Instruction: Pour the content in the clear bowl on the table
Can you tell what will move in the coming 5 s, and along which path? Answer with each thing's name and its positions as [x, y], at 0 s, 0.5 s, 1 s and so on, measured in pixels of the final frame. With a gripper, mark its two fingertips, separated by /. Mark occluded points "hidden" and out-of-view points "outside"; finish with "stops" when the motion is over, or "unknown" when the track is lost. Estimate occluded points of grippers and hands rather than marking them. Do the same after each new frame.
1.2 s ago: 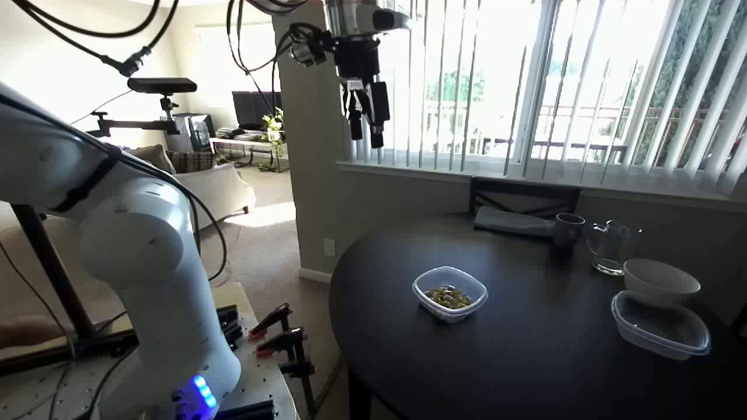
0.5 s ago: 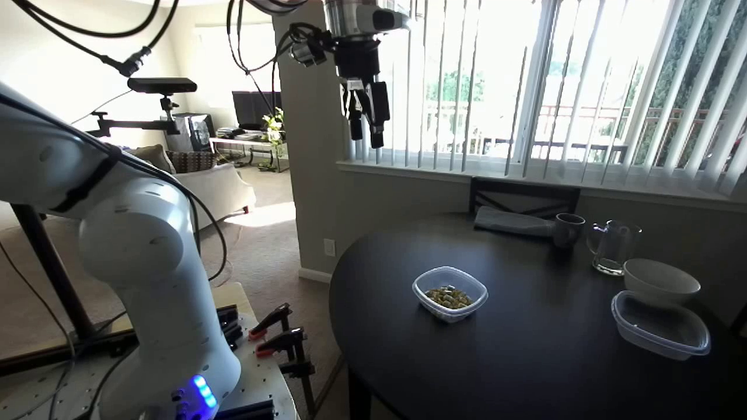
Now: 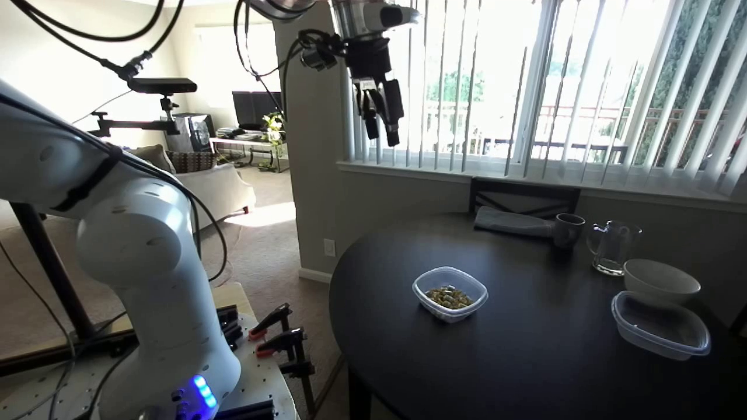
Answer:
gripper: [393, 146]/[375, 140] [446, 215]/[427, 200] [452, 271]/[438, 250] [460, 279]/[446, 258] [466, 279]/[453, 258] [497, 298]/[481, 275] [513, 324]/[490, 304] [518, 329]/[490, 310] [486, 317]/[456, 300] [485, 296]/[460, 278] [500, 319]/[473, 299]

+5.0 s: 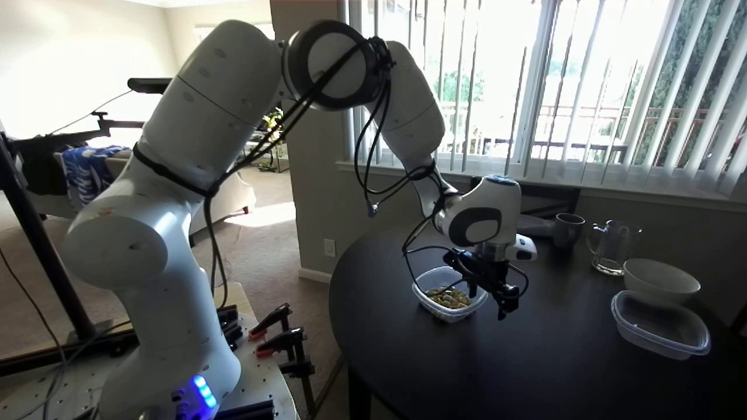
clear plastic bowl: [449, 294] [456, 296] [463, 297] [470, 299] [481, 296] [502, 272] [520, 245] [536, 246] [553, 244] [563, 224] [573, 204]
yellow wrapped candies: [448, 297] [455, 300] [462, 302] [469, 304] [480, 302] [503, 280] [521, 254] [525, 268] [516, 294] [505, 307] [495, 321]
gripper: [500, 319]/[473, 299] [506, 332]/[479, 311] [511, 332]/[489, 315] [509, 325]/[500, 318] [507, 306]/[504, 304] [527, 263]/[525, 262] [533, 227]/[531, 226] [545, 235]/[543, 234] [563, 224]/[562, 225] [574, 177]/[573, 179] [566, 176]/[566, 178]

